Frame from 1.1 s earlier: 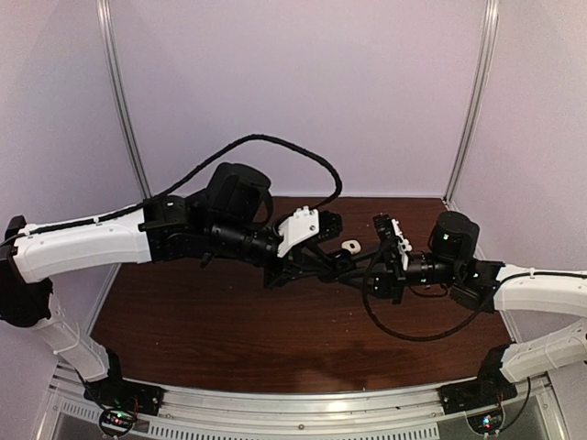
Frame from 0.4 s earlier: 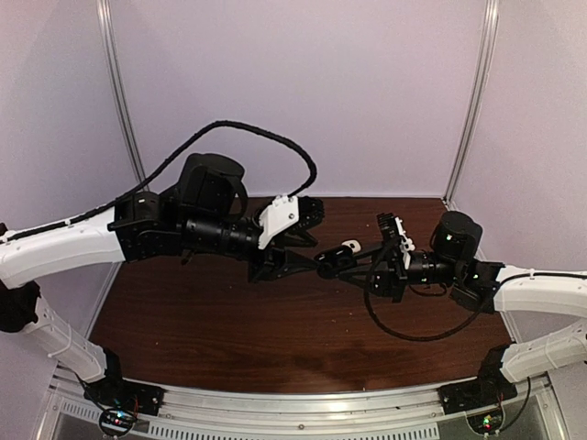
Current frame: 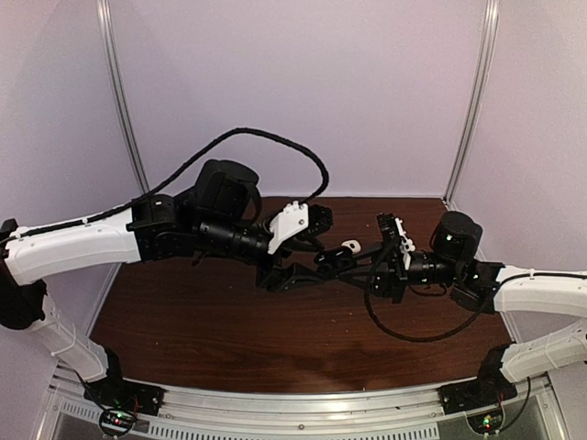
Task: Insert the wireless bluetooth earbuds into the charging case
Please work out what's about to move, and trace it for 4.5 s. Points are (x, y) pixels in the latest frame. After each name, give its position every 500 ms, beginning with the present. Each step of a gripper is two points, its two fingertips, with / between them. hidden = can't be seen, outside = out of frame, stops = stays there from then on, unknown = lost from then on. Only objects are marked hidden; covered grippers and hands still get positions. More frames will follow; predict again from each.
black earbud charging case: (335, 262) (336, 267) (334, 249) (332, 246) (320, 247) (322, 252) stops
robot's left gripper: (322, 249)/(324, 281) (327, 261)/(326, 288) (300, 229)/(313, 270) (244, 200)/(275, 222) (240, 206)/(272, 224) (236, 210)/(268, 226) (235, 211)/(267, 226) (226, 203)/(256, 210) (209, 234)/(234, 237) (210, 256)/(233, 259)
robot's right gripper: (339, 277)/(338, 266) (340, 273)/(339, 263) (338, 255)/(340, 249) (332, 250)/(336, 249) (318, 249)/(323, 249) (319, 252)/(326, 253) (323, 247)/(337, 248) (342, 203)/(371, 204) (376, 234)/(407, 235) (379, 246)/(408, 247)

